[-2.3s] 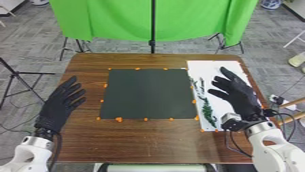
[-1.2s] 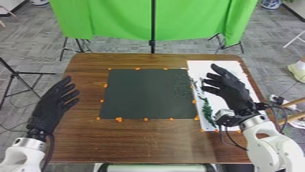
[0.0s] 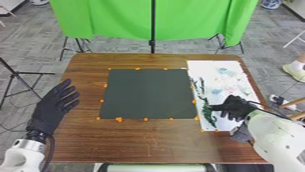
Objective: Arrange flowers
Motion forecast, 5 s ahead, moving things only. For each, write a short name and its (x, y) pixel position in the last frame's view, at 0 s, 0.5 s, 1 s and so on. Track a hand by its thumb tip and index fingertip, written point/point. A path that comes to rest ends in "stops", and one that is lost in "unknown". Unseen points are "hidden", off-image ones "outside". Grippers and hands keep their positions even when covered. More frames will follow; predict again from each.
green fern sprig: (208, 112) (208, 112) (208, 113) (206, 113) (208, 112) (215, 105) (201, 94) (150, 84) (123, 95) (120, 100) (118, 103)
left robot hand: (79, 102)/(79, 94) (78, 102)/(78, 94) (78, 102)/(77, 95) (77, 103)/(77, 95) (77, 103)/(77, 95) (73, 102)/(72, 94) (58, 101)/(58, 94) (46, 107)/(47, 98) (55, 107)/(55, 99) (60, 104)/(60, 96) (63, 102)/(64, 94)
right robot hand: (209, 108)/(222, 116) (206, 115)/(218, 119) (203, 121)/(214, 123) (203, 124)/(210, 125) (207, 121)/(211, 125) (213, 112)/(217, 119) (199, 100)/(204, 107) (151, 90)/(157, 95) (124, 98)/(129, 104) (120, 107)/(124, 111) (118, 111)/(121, 114)

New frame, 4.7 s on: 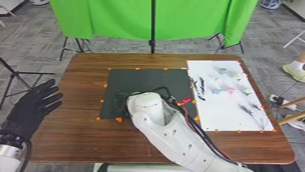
branched olive-green sprig: (254, 114) (254, 114) (254, 114) (254, 114) hidden (254, 114) (254, 114) (254, 114) (254, 115) (254, 114) (251, 104)
right robot hand: (119, 111)/(122, 114) (117, 112)/(121, 115) (118, 110)/(122, 114) (118, 110)/(124, 113) (153, 78)/(164, 81) (220, 80)/(235, 84) (253, 99)/(269, 102) (257, 110)/(272, 113) (255, 116)/(268, 118) (255, 116)/(261, 121) (252, 104)/(257, 110)

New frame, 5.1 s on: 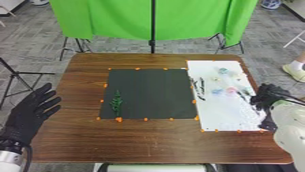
branched olive-green sprig: (250, 101) (197, 97) (153, 93) (146, 96) (144, 101) (144, 100) (142, 104) stops
left robot hand: (61, 107)/(61, 98) (63, 107)/(63, 99) (65, 108)/(65, 100) (67, 107)/(68, 99) stops
right robot hand: (251, 101)/(257, 107) (197, 97)/(201, 97) (154, 94)/(156, 90) (149, 96)/(151, 92) (143, 98)/(149, 94) (153, 96)/(158, 89) (146, 109)/(146, 100) (145, 98)/(151, 91) (178, 79)/(187, 73) (197, 81)/(204, 73) (196, 85)/(205, 77)

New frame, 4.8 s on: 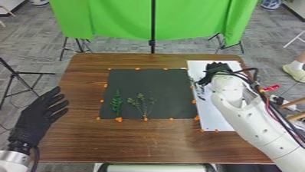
dark green forked sprig: (198, 88) (196, 88) (197, 90) (195, 91) (194, 92) (193, 92) (193, 93) (193, 95) (193, 96) (193, 95) (192, 91)
right robot hand: (198, 84)/(206, 75) (194, 88)/(203, 81) (199, 91)/(198, 86) (195, 89)/(197, 85) (192, 88)/(195, 83) (192, 89)/(196, 82) (188, 96)/(199, 87) (188, 97)/(197, 90) (190, 97)/(194, 91) (190, 94)/(193, 90) (189, 88)/(193, 84)

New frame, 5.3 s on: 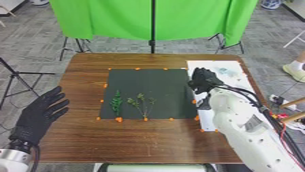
dark green forked sprig: (192, 89) (179, 89) (171, 98) (168, 102) (166, 105) stops
light blue flower: hidden (217, 91) (217, 91) (217, 91) (217, 91) (217, 91) hidden (217, 91) (217, 91) (199, 86) (168, 76)
left robot hand: (68, 109)/(69, 101) (68, 109)/(69, 101) (69, 109)/(69, 101) (69, 109)/(70, 101) (70, 108)/(70, 101) (70, 108)/(70, 100) (69, 109)/(70, 101) (68, 109)/(69, 102) (68, 109)/(68, 102) (66, 106)/(67, 99) (63, 100)/(64, 93)
right robot hand: (189, 85)/(193, 81) (175, 86)/(179, 81) (169, 99)/(168, 93) (166, 105)/(166, 97) (163, 108)/(165, 98) (170, 97)/(174, 86) (194, 83)/(197, 69) (212, 90)/(214, 76) (214, 93)/(216, 83) (198, 89)/(198, 81) (169, 81)/(167, 73)

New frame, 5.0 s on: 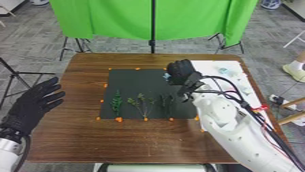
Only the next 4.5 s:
light blue flower: (168, 76) (121, 84) (106, 93) (109, 98) (113, 100) stops
pink flower: (231, 90) (231, 90) (231, 90) (231, 90) (231, 90) (231, 90) hidden (231, 90) (230, 90) (210, 84)
left robot hand: (63, 100)/(64, 93) (66, 99)/(68, 91) (69, 97)/(71, 90) (71, 97)/(73, 89) (70, 97)/(72, 90) (68, 99)/(69, 92) (63, 104)/(64, 96) (62, 105)/(63, 98) stops
right robot hand: (169, 81)/(167, 73) (122, 86)/(119, 79) (108, 95)/(102, 88) (108, 98)/(103, 91) (107, 98)/(104, 89) (125, 88)/(122, 74) (182, 70)/(182, 51) (224, 84)/(227, 70) (228, 92)/(230, 83) (208, 86)/(208, 79)

